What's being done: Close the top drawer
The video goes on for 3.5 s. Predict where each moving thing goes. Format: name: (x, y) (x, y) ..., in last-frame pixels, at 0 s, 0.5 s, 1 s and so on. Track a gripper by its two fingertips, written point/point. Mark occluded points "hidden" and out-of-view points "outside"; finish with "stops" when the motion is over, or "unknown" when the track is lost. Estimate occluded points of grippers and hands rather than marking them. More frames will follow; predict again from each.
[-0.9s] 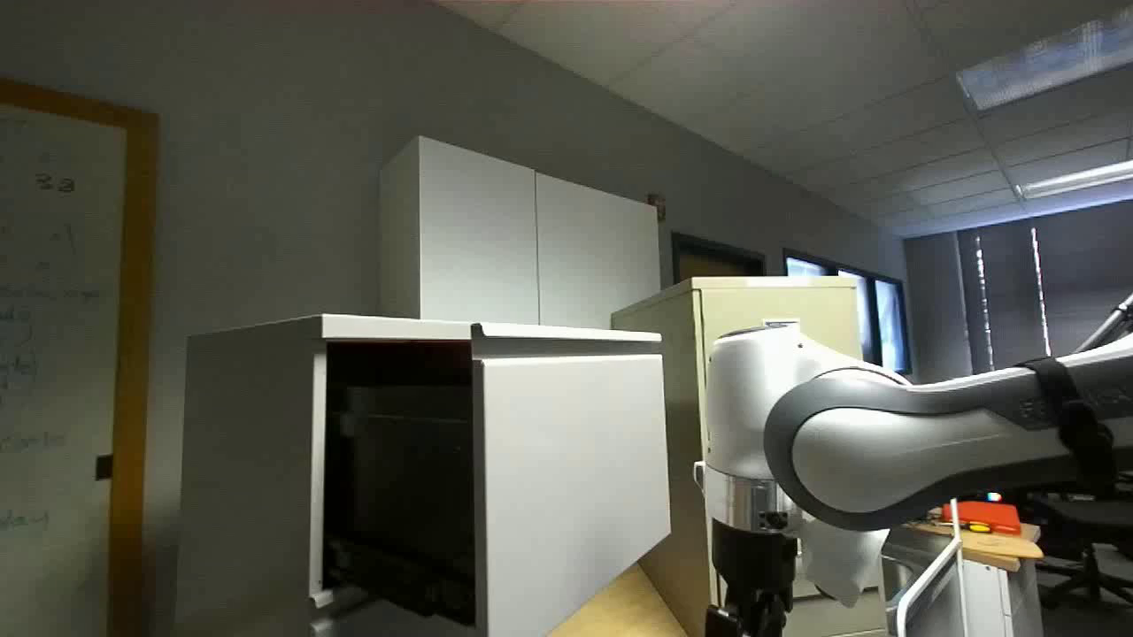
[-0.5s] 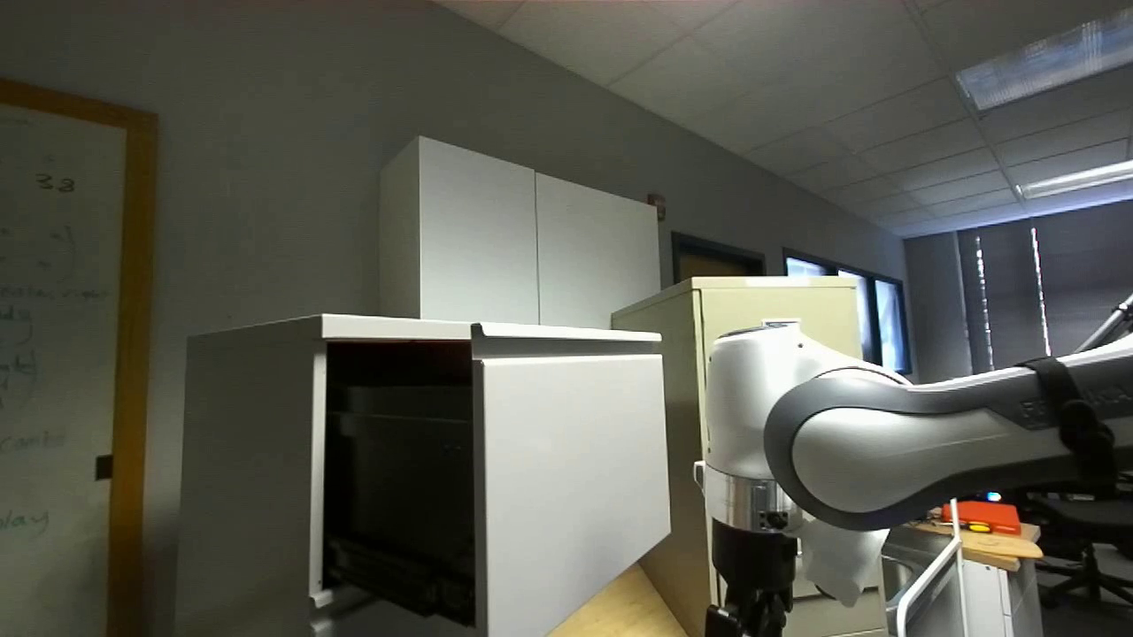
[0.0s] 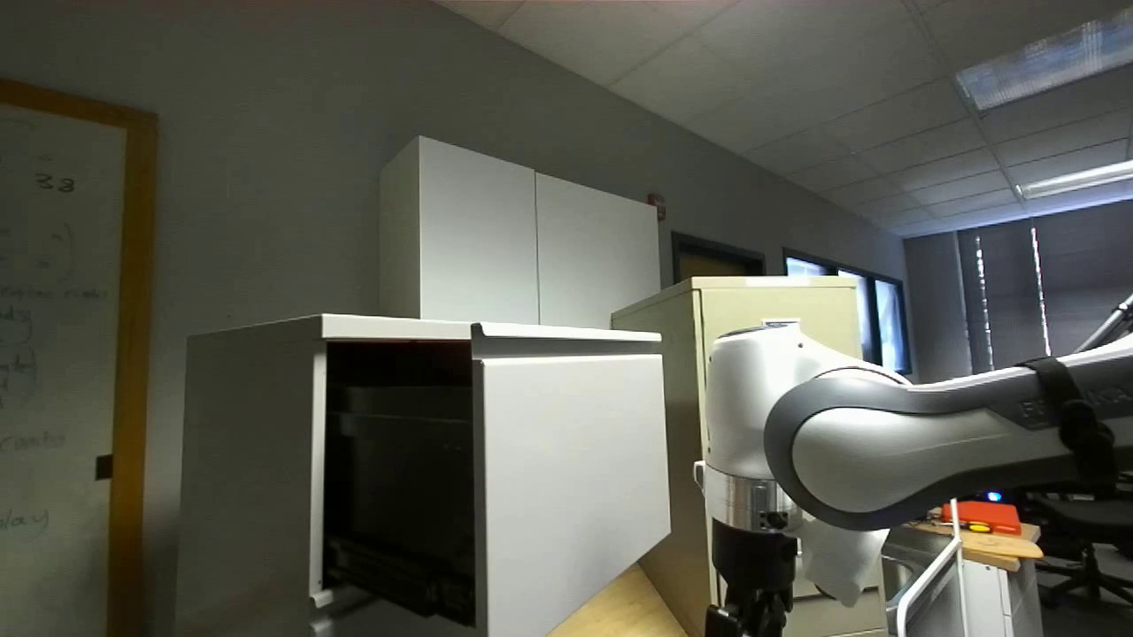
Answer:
white cabinet drawer: (499, 471) (499, 471) (499, 471) (499, 471) (499, 471) (473, 467) (436, 462) (402, 455)
gripper: outside outside (743, 586)/(712, 621) (681, 495)/(671, 502) (624, 439)/(623, 440) (595, 428)/(595, 429) (550, 409)/(550, 409) (503, 407)/(503, 407)

